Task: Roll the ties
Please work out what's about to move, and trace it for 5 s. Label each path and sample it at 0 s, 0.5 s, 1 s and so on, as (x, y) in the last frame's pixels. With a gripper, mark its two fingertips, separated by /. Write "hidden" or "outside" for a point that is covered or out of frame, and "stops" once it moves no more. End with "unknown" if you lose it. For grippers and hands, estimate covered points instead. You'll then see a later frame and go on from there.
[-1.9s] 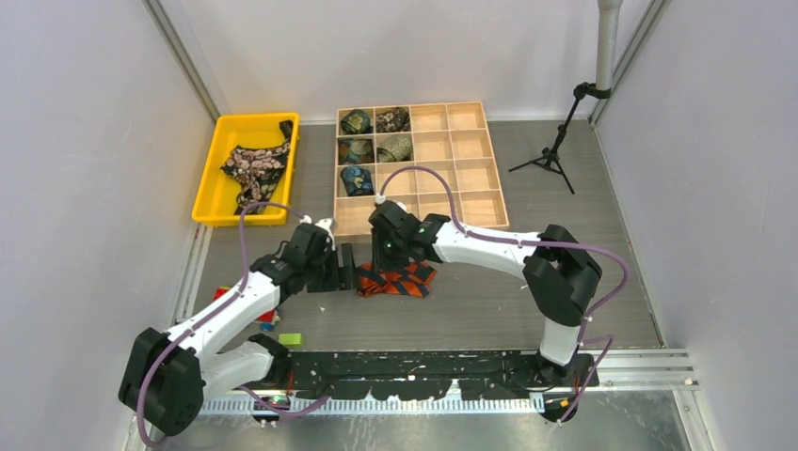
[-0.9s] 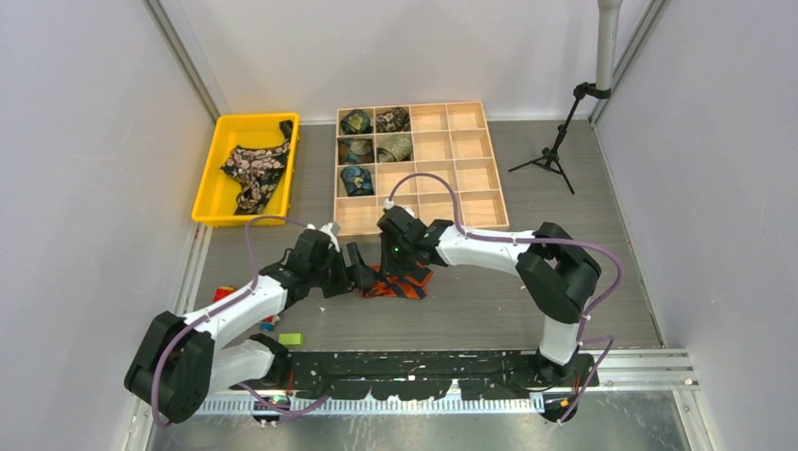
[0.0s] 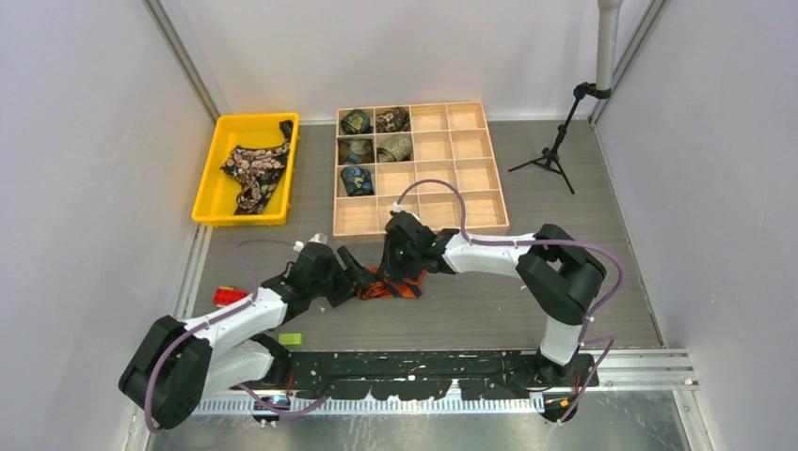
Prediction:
orange and navy striped tie: (391, 283) (393, 283) (380, 292) (365, 301) (360, 308) (359, 315) (360, 322) stops
robot's left gripper: (357, 293)/(374, 280) (364, 288)/(373, 282) (352, 290)/(363, 287) (337, 291)/(349, 291) (335, 293)/(347, 296) (341, 295)/(351, 300) (352, 304)/(360, 311) (353, 308)/(366, 324) (362, 312)/(379, 327) (347, 314)/(362, 321) (327, 343)/(328, 343)
robot's right gripper: (378, 277)/(381, 277) (379, 278)/(381, 278) (394, 270)/(397, 270) (396, 283)/(398, 283) (410, 278)/(411, 278) (455, 258)/(457, 258) (467, 256)/(469, 257) (470, 257)/(472, 258) (458, 249)/(461, 250) (414, 252)/(423, 253) (369, 265)/(373, 264)

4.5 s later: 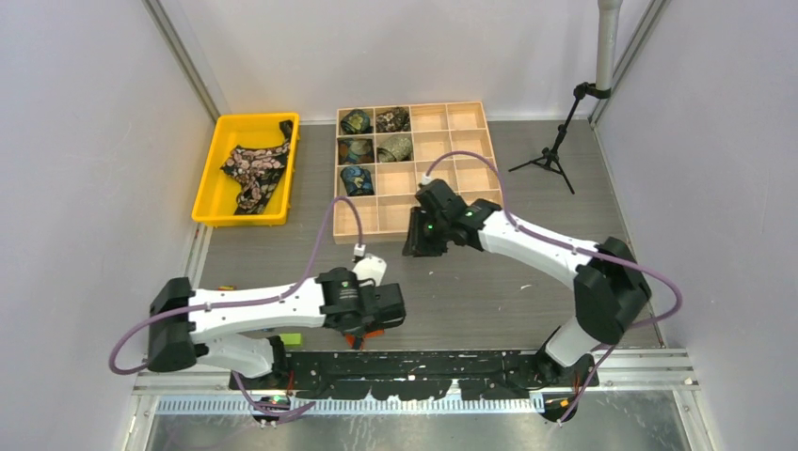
robot's left gripper: (341, 320)/(351, 324) (329, 345)/(329, 345) (344, 346)/(344, 346) (352, 339)/(352, 339) (354, 335)/(355, 335) (345, 348)/(349, 348) (331, 340)/(358, 340) (326, 307)/(355, 309) (329, 312)/(349, 312) (332, 321)/(352, 320) (333, 322)/(352, 321)
robot's right gripper: (404, 254)/(413, 255) (367, 271)/(371, 270) (364, 294)/(367, 293) (363, 301)/(365, 300) (361, 301)/(364, 300) (365, 283)/(384, 281) (380, 286)/(407, 289) (367, 305)/(390, 310) (360, 311)/(383, 317) (358, 312)/(381, 319) (357, 316)/(372, 321)

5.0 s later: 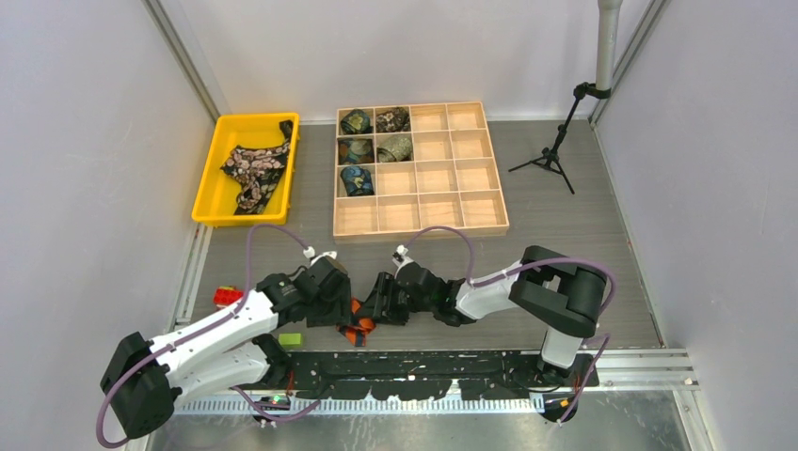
orange and navy striped tie: (358, 321) (355, 323) (354, 319) (359, 312) (380, 247) (402, 183) (399, 172) (396, 174) stops
robot's left gripper: (333, 323)/(352, 321) (330, 324)/(354, 321) (328, 299)/(356, 298) (312, 283)/(341, 288) stops
robot's right gripper: (358, 316)/(371, 321) (358, 317)/(366, 320) (358, 315)/(366, 318) (365, 305)/(373, 308) (389, 242)/(395, 246) (410, 177)/(417, 181) (403, 168)/(410, 172) (401, 174)/(408, 179) (391, 178)/(397, 183) (382, 175)/(401, 188) (388, 150)/(413, 160)

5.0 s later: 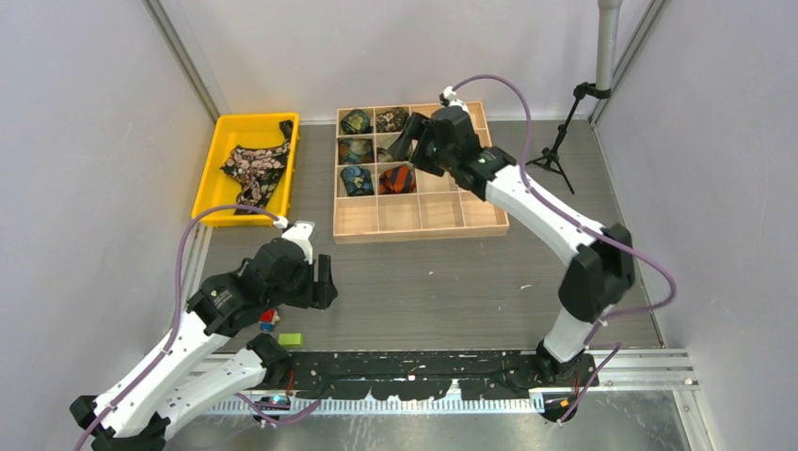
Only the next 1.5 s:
robot's right gripper: (390, 150)/(415, 160) (438, 197)/(467, 201) (459, 217)/(489, 221) (458, 215)/(490, 219)

